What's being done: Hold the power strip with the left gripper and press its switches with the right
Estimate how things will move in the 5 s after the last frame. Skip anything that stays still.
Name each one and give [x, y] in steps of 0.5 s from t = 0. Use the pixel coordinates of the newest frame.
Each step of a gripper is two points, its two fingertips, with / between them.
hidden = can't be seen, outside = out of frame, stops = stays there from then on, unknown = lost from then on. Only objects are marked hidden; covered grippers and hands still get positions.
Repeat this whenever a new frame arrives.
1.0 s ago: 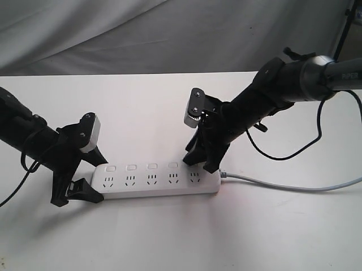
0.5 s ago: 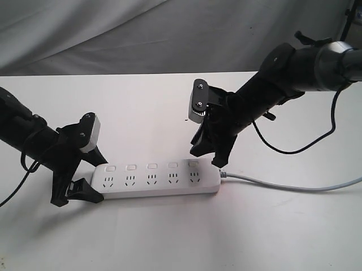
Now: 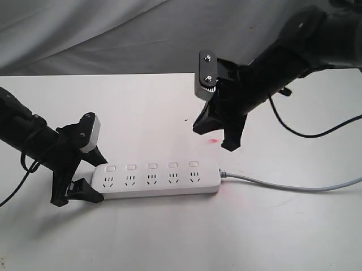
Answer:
robot's left gripper: [138, 181]/[130, 217] [138, 181]/[130, 217] [138, 181]/[130, 217] [138, 181]/[130, 217] [138, 181]/[130, 217] [138, 181]/[130, 217] [138, 181]/[130, 217] [138, 181]/[130, 217] [135, 165]/[128, 214] [26, 100]/[41, 162] [49, 112]/[49, 112]
robot's right gripper: [196, 130]/[196, 130] [248, 148]/[248, 148] [261, 134]/[261, 134] outside outside outside outside stops

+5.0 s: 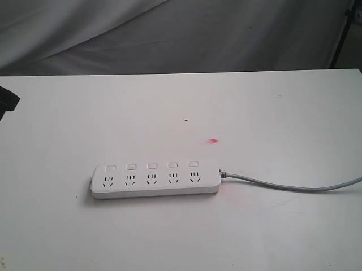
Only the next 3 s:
robot's left gripper: [49, 112]/[49, 112] outside outside outside outside outside outside

